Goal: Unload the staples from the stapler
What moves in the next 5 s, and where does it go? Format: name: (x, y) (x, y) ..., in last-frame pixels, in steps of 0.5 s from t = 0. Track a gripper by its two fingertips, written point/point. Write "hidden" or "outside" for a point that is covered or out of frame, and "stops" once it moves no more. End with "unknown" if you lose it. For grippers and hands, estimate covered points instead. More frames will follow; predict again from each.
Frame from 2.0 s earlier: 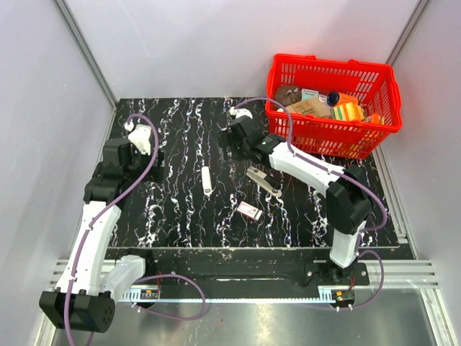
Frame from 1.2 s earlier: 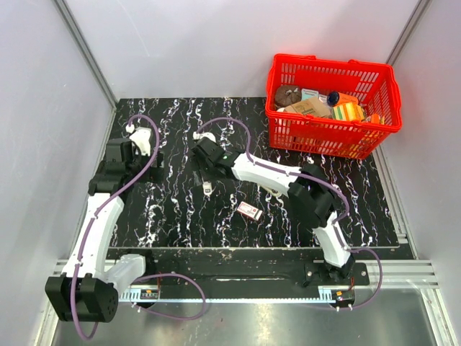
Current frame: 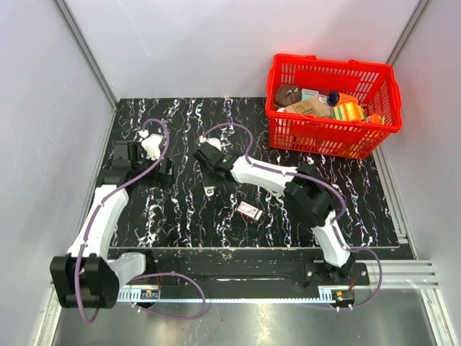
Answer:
small white stapler: (207, 181) (203, 180) (202, 179) (195, 175) (194, 177) (193, 179) (196, 181) (198, 185) (200, 186) (201, 185) (194, 178)
left gripper: (169, 187)/(171, 163) (175, 195)/(179, 173) (178, 199)/(183, 178) (179, 199)/(185, 180) (180, 195)/(183, 182) (184, 190)/(180, 184) (192, 190)/(187, 184) (195, 190)/(191, 185) (197, 190)/(193, 185) (200, 191)/(195, 185) (184, 180)/(183, 165)
right gripper: (204, 185)/(213, 182) (205, 186)/(210, 179) (207, 186)/(209, 178) (201, 181)/(200, 176) (200, 184)/(198, 178) (200, 188)/(199, 183) (210, 192)/(208, 185) (212, 195)/(211, 188) (215, 196)/(213, 189) (214, 191)/(213, 184) (200, 185)/(202, 179)

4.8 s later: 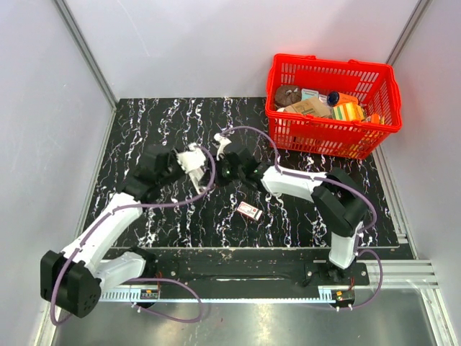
small white stapler: (197, 180) (189, 177) (186, 181) (183, 184) stops
beige and black stapler: (264, 182) (264, 182) (264, 182) (264, 182) (264, 182) (263, 182) (263, 184) (262, 185) (259, 185) (243, 175) (232, 169)
left gripper: (201, 182)/(195, 173) (160, 175)/(164, 153) (163, 182)/(167, 159) (163, 185)/(167, 160) (169, 183)/(173, 159) (185, 180)/(189, 158) (193, 179)/(199, 157) (201, 177)/(208, 156) (201, 180)/(209, 158) (207, 186)/(213, 164) (213, 192)/(217, 170)
right gripper: (207, 186)/(206, 179) (188, 183)/(197, 180) (183, 187)/(193, 185) (177, 191)/(191, 189) (199, 177)/(216, 176) (239, 164)/(256, 163) (248, 176)/(264, 173) (257, 187)/(272, 183) (258, 190)/(269, 187) (244, 183)/(251, 180) (234, 179)/(237, 173)

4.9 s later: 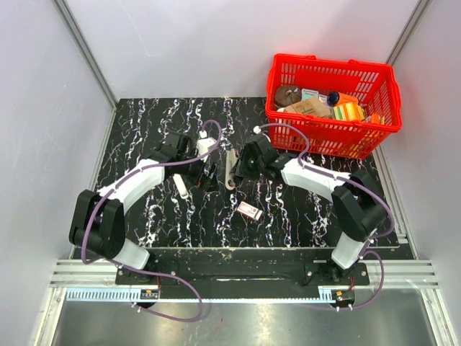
beige and black stapler: (233, 169) (226, 167) (223, 166) (227, 165) (234, 168) (238, 172) (238, 151) (240, 156) (242, 160) (239, 161) (238, 163)
left gripper: (212, 192)/(217, 170) (214, 192)/(218, 172) (215, 188)/(217, 173) (219, 175)/(218, 166) (226, 169)/(224, 162) (230, 172)/(228, 165) (231, 164)/(229, 155) (204, 169)/(209, 160) (180, 175)/(192, 166) (186, 186)/(199, 177) (209, 196)/(222, 187)
right gripper: (235, 179)/(238, 173) (226, 179)/(227, 173) (225, 182)/(225, 176) (233, 186)/(234, 180) (240, 190)/(242, 184) (247, 193)/(249, 187) (246, 170)/(249, 164) (244, 166)/(250, 162) (241, 162)/(250, 160) (237, 164)/(250, 162) (244, 178)/(259, 175)

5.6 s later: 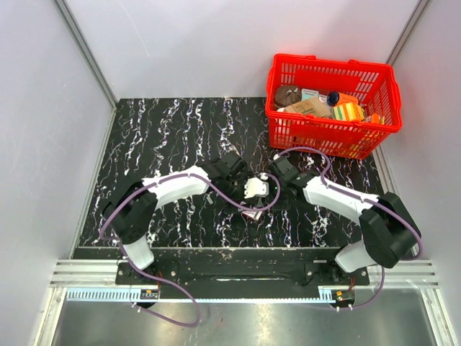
left gripper: (243, 205)/(256, 194) (242, 205)/(254, 195) (240, 205)/(251, 195) (234, 202)/(244, 191) (237, 206)/(245, 195) (240, 211)/(247, 199) (241, 214)/(246, 204) stops
right gripper: (264, 205)/(275, 200) (265, 209)/(274, 203) (265, 214)/(270, 206) (262, 218)/(265, 208) (260, 217)/(263, 209) (259, 217)/(262, 209) (259, 216)/(262, 209) (260, 216)/(263, 210) (262, 218)/(265, 211) (265, 220)/(268, 213) (267, 220)/(270, 214)

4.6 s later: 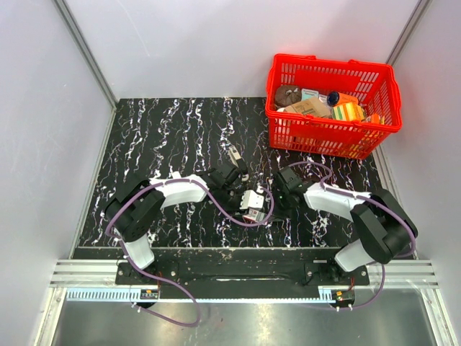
left gripper: (241, 217)/(246, 207) (239, 217)/(244, 207) (223, 196)/(234, 188) (198, 195)/(209, 188) (203, 204)/(211, 195) (208, 203)/(213, 197) (210, 201)/(212, 197) (211, 197)/(213, 194) (213, 193)/(216, 190) (217, 186)/(219, 184) (231, 155)/(232, 152)
right gripper: (266, 220)/(268, 213) (268, 220)/(270, 214) (267, 216)/(271, 211) (261, 194)/(266, 190) (261, 191)/(265, 188) (260, 191)/(264, 187) (262, 191)/(266, 187) (264, 191)/(268, 187) (264, 191)/(268, 187) (264, 191)/(268, 187) (254, 171)/(255, 167)

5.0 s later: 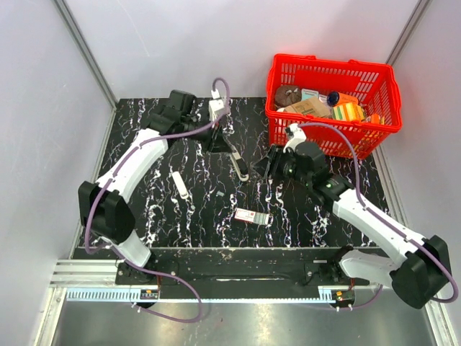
longer staple strip: hidden (243, 130) (243, 140) (245, 141) (246, 144) (251, 160) (260, 178) (270, 198) (271, 207) (272, 210) (270, 212)
left gripper: (232, 152)/(233, 149) (244, 131)/(244, 128) (244, 140)/(244, 137) (246, 141)/(246, 138) (246, 145)/(246, 140) (238, 149)/(238, 145) (232, 169)/(238, 165) (232, 192)/(241, 187) (230, 205)/(240, 200) (230, 209)/(239, 204) (230, 214)/(238, 209)
right gripper: (254, 169)/(254, 165) (246, 154)/(246, 151) (242, 150)/(243, 146) (243, 147)/(243, 144) (242, 150)/(243, 147) (249, 165)/(249, 163) (259, 184)/(260, 182) (269, 203)/(270, 201) (271, 209)/(272, 207) stops

